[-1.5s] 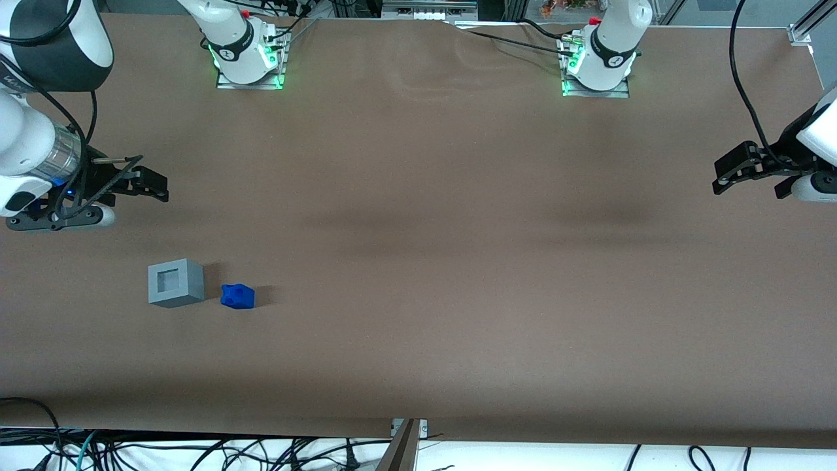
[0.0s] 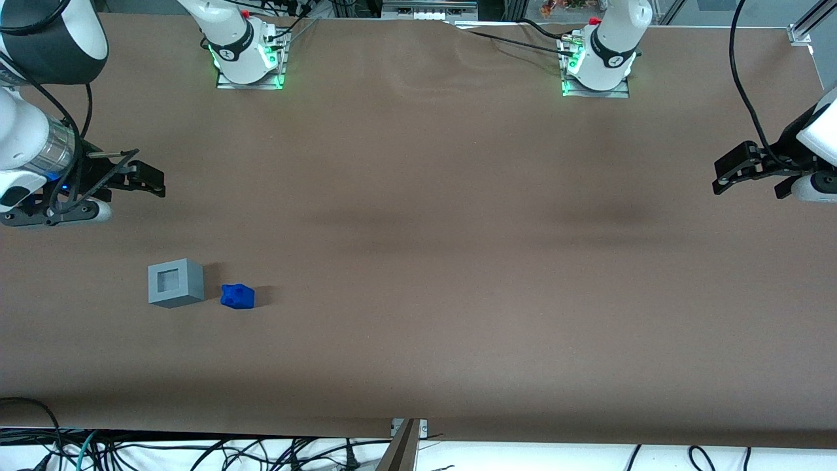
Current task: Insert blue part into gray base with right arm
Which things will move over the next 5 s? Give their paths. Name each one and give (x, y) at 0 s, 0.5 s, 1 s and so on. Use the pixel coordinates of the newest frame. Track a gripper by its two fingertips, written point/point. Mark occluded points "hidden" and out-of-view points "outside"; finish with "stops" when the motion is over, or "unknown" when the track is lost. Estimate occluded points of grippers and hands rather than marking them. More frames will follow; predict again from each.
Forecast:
blue part: (238, 297) (238, 297) (238, 297) (238, 297) (238, 297) (238, 297) (229, 294) (193, 283) (157, 272) stops
gripper: (111, 197)/(160, 192) (111, 197)/(160, 192) (111, 198)/(161, 193) (160, 267)/(201, 262) (193, 290)/(230, 287) (215, 295)/(249, 293) (228, 298)/(251, 296) (200, 289)/(221, 285) (139, 275)/(160, 268) stops

